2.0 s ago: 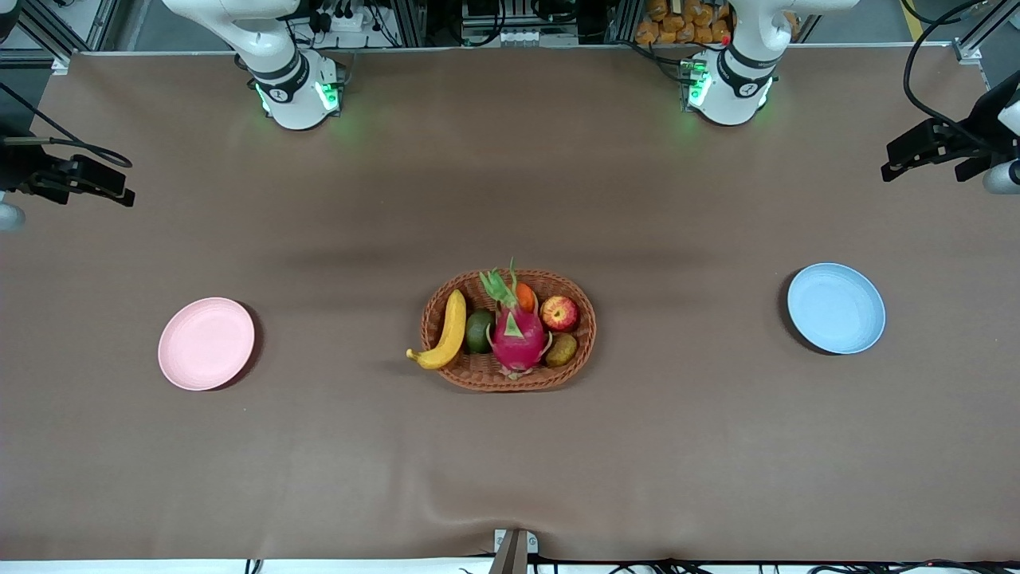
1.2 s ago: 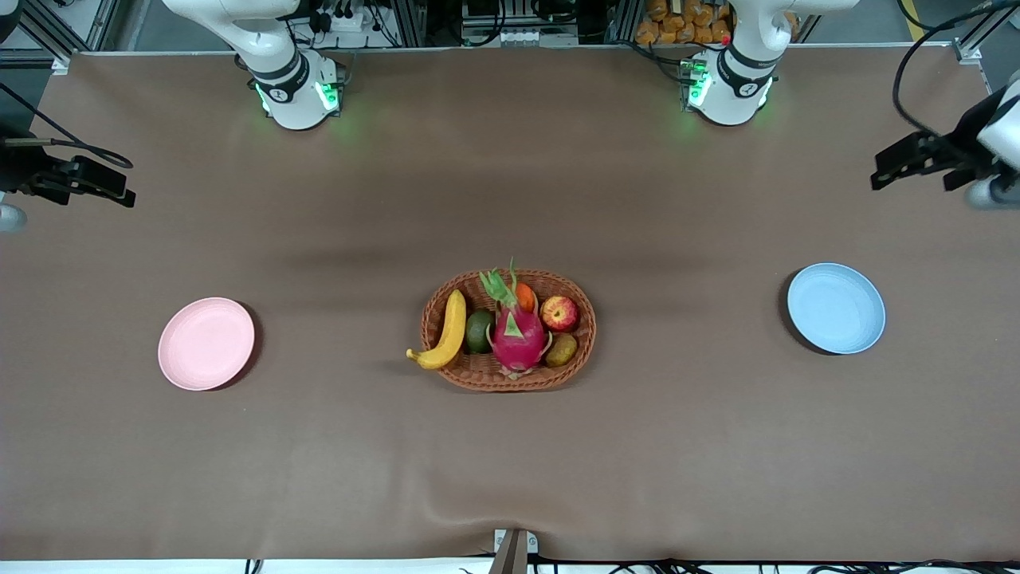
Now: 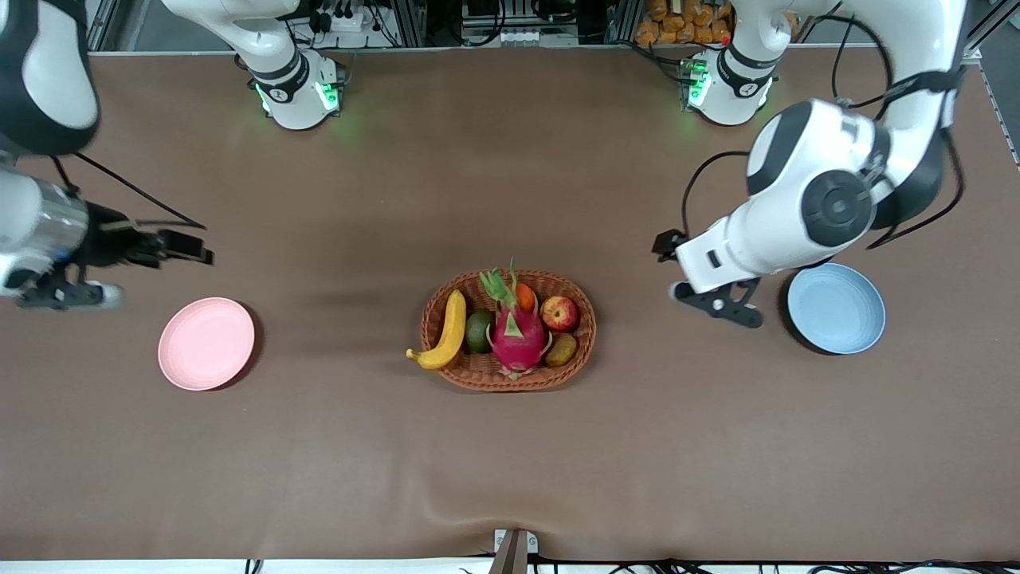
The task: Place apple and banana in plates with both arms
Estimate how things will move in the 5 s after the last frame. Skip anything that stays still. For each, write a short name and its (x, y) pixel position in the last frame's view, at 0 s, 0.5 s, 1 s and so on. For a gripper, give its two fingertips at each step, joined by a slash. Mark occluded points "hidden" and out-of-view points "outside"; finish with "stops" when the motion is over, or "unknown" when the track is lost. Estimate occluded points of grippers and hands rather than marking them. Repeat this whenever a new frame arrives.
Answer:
red apple: (559, 312) (559, 312) (559, 312) (559, 312) hidden hidden hidden hidden (599, 297) (681, 309) (748, 302)
robot's left gripper: (663, 257)/(713, 275) (603, 278)/(644, 303) (574, 289)/(611, 315) (565, 297)/(599, 325) (549, 293)/(583, 321) (539, 294)/(571, 322) (540, 299)/(571, 327) (544, 300)/(569, 322) (592, 279)/(621, 301) (668, 302)/(699, 319) (718, 295)/(750, 310)
robot's right gripper: (159, 260)/(208, 257) (226, 300)/(266, 296) (279, 332)/(318, 328) (320, 362)/(360, 357) (365, 371)/(406, 364) (394, 366)/(434, 358) (399, 364)/(440, 356) (364, 369)/(404, 365) (379, 362)/(412, 365) (407, 359)/(442, 356) (413, 362)/(449, 356)

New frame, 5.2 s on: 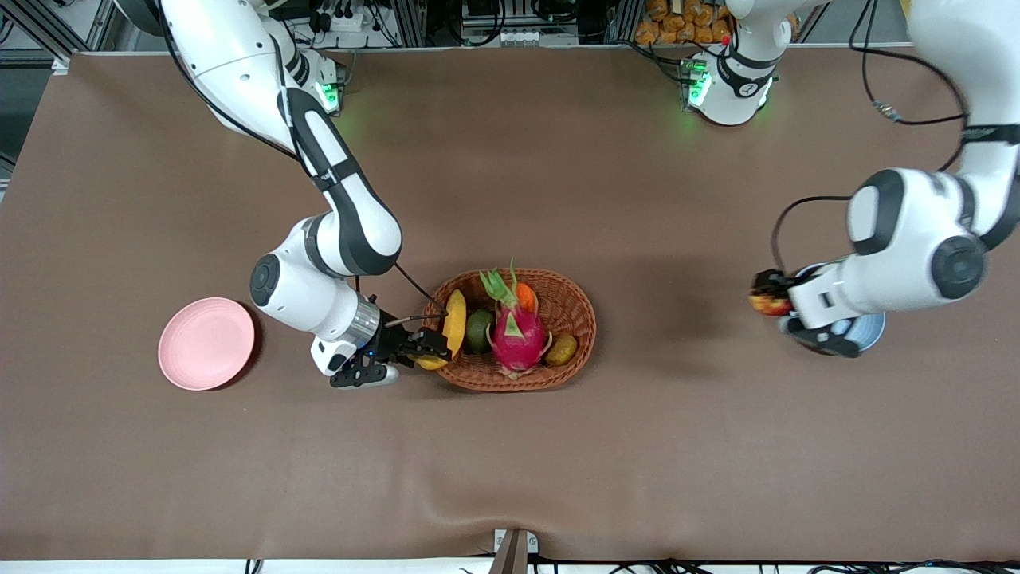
red apple: (771, 300) (842, 303) (860, 300) (854, 297) (847, 294) stops
yellow banana: (446, 335) (446, 335) (446, 335) (446, 335) (446, 335) (436, 336) (420, 338) (404, 339) (349, 332) (259, 317) (202, 315)
robot's left gripper: (756, 292)/(789, 306) (831, 297)/(864, 313) (850, 295)/(883, 311) (839, 290)/(869, 305) (831, 291)/(862, 306) (828, 291)/(867, 312) (857, 300)/(899, 325) (854, 302)/(897, 328) (825, 297)/(871, 321) (842, 274)/(901, 293) (866, 253)/(931, 264)
robot's right gripper: (414, 363)/(449, 356) (423, 364)/(452, 359) (422, 362)/(449, 357) (423, 361)/(448, 357) (428, 362)/(448, 358) (431, 362)/(447, 359) (422, 368)/(438, 366) (390, 371)/(405, 370) (328, 367)/(344, 366) (237, 345)/(255, 343) (165, 341)/(183, 337)

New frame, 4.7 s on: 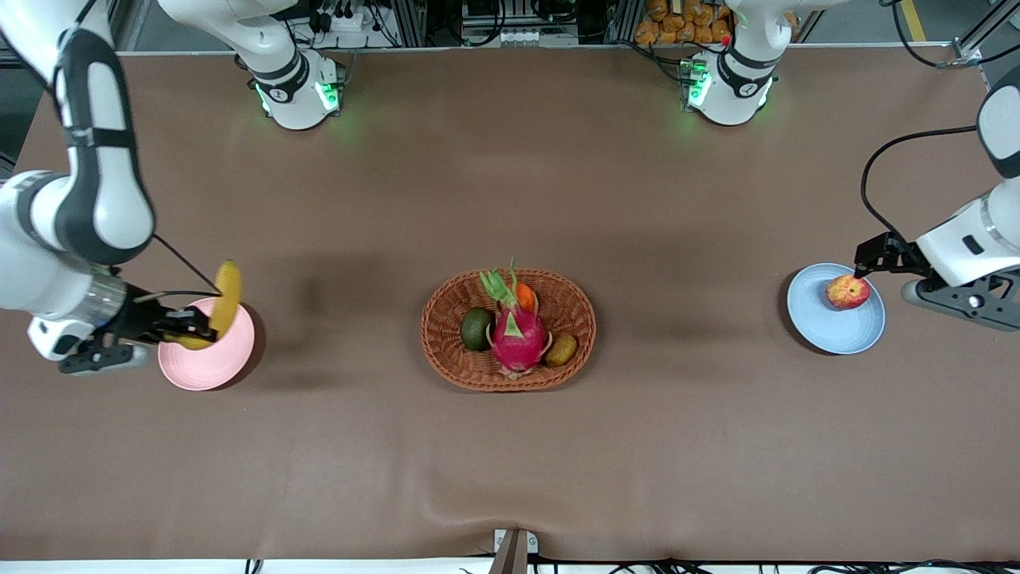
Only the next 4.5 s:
yellow banana: (218, 309) (191, 319) (197, 331) stops
robot's left gripper: (858, 275)/(920, 293) (875, 228)/(942, 236) (913, 170)/(985, 173) (901, 193)/(969, 189) (903, 196)/(971, 192) (904, 197)/(971, 193) (904, 197)/(972, 193) (902, 194)/(969, 190) stops
robot's right gripper: (199, 341)/(217, 337) (165, 348)/(184, 344) (178, 359)/(197, 355) (157, 363)/(200, 352) (129, 333)/(173, 321) (105, 267)/(159, 261) (62, 199)/(121, 198) (44, 170)/(104, 176) stops

